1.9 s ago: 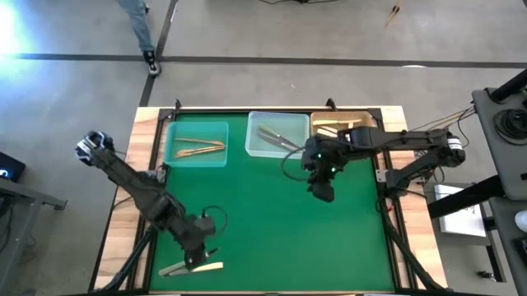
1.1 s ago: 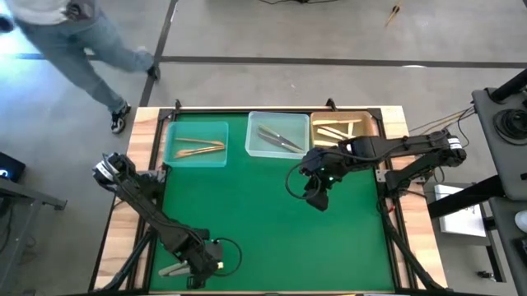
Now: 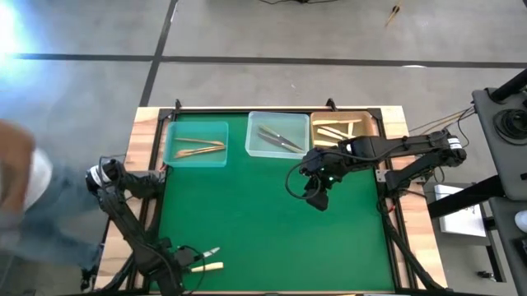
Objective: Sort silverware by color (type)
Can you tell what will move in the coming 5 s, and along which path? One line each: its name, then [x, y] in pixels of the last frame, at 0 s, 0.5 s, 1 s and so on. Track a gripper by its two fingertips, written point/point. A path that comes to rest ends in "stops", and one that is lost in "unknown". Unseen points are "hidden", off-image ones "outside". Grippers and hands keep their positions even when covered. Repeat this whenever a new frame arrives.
green-handled knife: [188, 261] [188, 261] [185, 263] [184, 264] [186, 263] [187, 262] [190, 259] [193, 254] [197, 249] [240, 204] [256, 187]
robot's left gripper: [171, 272]/[172, 274] [166, 274]/[166, 276] [162, 273]/[163, 276] [160, 271]/[162, 276] [162, 272]/[166, 279] [162, 263]/[166, 271] [158, 262]/[161, 269] [157, 270]/[158, 273] [175, 262]/[176, 264] [223, 220]/[224, 222] [264, 159]/[264, 159]
robot's right gripper: [304, 197]/[305, 191] [304, 197]/[305, 191] [304, 198]/[305, 191] [304, 197]/[305, 190] [303, 194]/[304, 187] [302, 194]/[304, 187] [302, 194]/[304, 187] [302, 194]/[303, 187] [301, 193]/[302, 186] [295, 192]/[296, 186] [305, 168]/[307, 161]

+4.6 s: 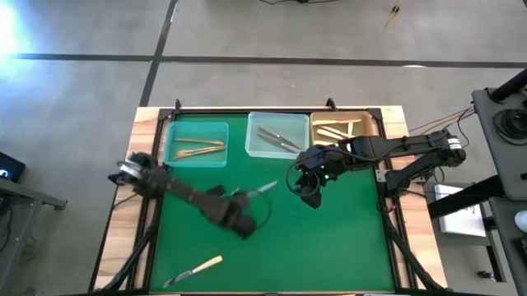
green-handled knife: [249, 195] [258, 185] [267, 175] [273, 169] [273, 169] [273, 169] [273, 169] [273, 167] [273, 156] [272, 139] [272, 123]
robot's left gripper: [232, 208]/[233, 209] [265, 158]/[265, 158] [260, 173]/[260, 173] [257, 174]/[257, 178] [252, 169]/[252, 173] [254, 167]/[254, 171] [252, 169]/[252, 172] [251, 164]/[252, 168] [252, 170]/[252, 170] [258, 174]/[258, 174] [265, 147]/[265, 148]
robot's right gripper: [295, 191]/[296, 184] [312, 165]/[314, 158] [318, 159]/[321, 152] stops

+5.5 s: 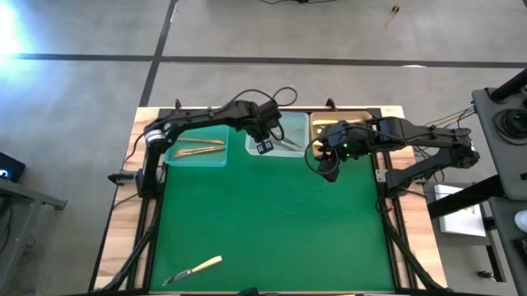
cream-handled knife: [194, 271] [194, 271] [194, 271] [194, 271] [194, 271] [193, 270] [195, 268] [217, 255] [274, 213] [261, 164] [270, 147]
robot's left gripper: [263, 133]/[264, 135] [271, 148]/[273, 152] [252, 193]/[254, 199] [231, 230]/[234, 236] [211, 256]/[214, 263] [213, 258]/[216, 265] [213, 257]/[215, 260] [239, 245]/[240, 248] [290, 198]/[292, 201] [269, 141]/[273, 143] [256, 118]/[260, 119]
robot's right gripper: [315, 159]/[319, 152] [315, 159]/[319, 152] [315, 159]/[319, 152] [315, 159]/[319, 152] [315, 159]/[319, 152] [315, 159]/[319, 152] [315, 159]/[319, 152] [315, 159]/[319, 152] [312, 156]/[315, 148] [302, 153]/[304, 145] [300, 131]/[305, 125]

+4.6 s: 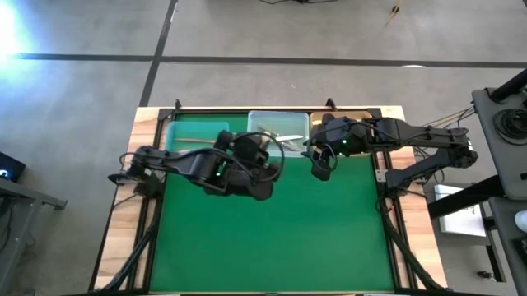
cream-handled knife: [259, 155] [273, 145] [287, 135] [301, 126] [311, 122] [310, 116] [309, 111] [311, 110] [316, 111] [330, 109] [343, 107]
robot's left gripper: [263, 136]/[266, 138] [255, 113]/[259, 114] [252, 103]/[256, 104] [308, 113]/[310, 116] [319, 109]/[321, 113] [317, 100]/[319, 103] [315, 95]/[317, 98] [317, 94]/[318, 97] [318, 95]/[320, 99] [318, 95]/[320, 98] [317, 98]/[319, 104]
robot's right gripper: [301, 154]/[303, 146] [297, 135]/[303, 129] [321, 114]/[325, 108] [336, 124]/[340, 119] [327, 129]/[331, 123] [321, 121]/[325, 116] [314, 116]/[322, 108] [311, 113]/[319, 106] [309, 108]/[318, 101] [312, 105]/[314, 103] [326, 96]/[327, 95]

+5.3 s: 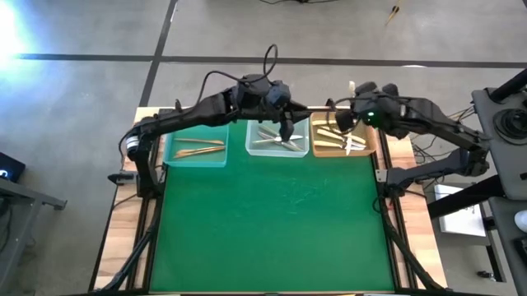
cream-handled knife: [352, 105] [341, 127] [336, 130] stops
robot's left gripper: [306, 107]/[309, 113] [285, 115]/[287, 121] [278, 113]/[279, 119] [268, 118]/[270, 125] [234, 149]/[234, 155] [238, 158]/[238, 164] [228, 190]/[230, 195] [211, 216]/[212, 223] [202, 222]/[203, 230] stops
robot's right gripper: [347, 99]/[348, 98] [349, 123]/[350, 122] [341, 125]/[343, 122] [345, 139]/[349, 134] [351, 200]/[354, 195] [353, 250]/[352, 242] [344, 259]/[340, 250] [320, 288]/[316, 278] outside/[305, 291] outside outside/[302, 290]

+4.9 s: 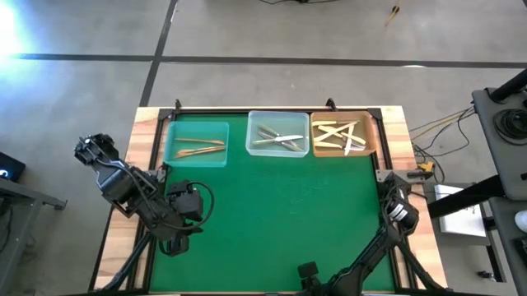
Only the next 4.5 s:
robot's left gripper: [202, 222]/[202, 229] [202, 222]/[202, 229] [202, 222]/[202, 229] [202, 222]/[202, 230] [202, 222]/[202, 230] [203, 220]/[203, 228] [203, 220]/[203, 228] [198, 218]/[198, 226] [201, 210]/[202, 218] [211, 204]/[213, 211]
robot's right gripper: outside/[302, 291] outside/[302, 293] outside/[302, 293] outside/[302, 290] [301, 287]/[299, 278] [301, 284]/[301, 283] [303, 255]/[303, 255] [287, 203]/[287, 203] [299, 213]/[299, 212] [307, 225]/[309, 219]

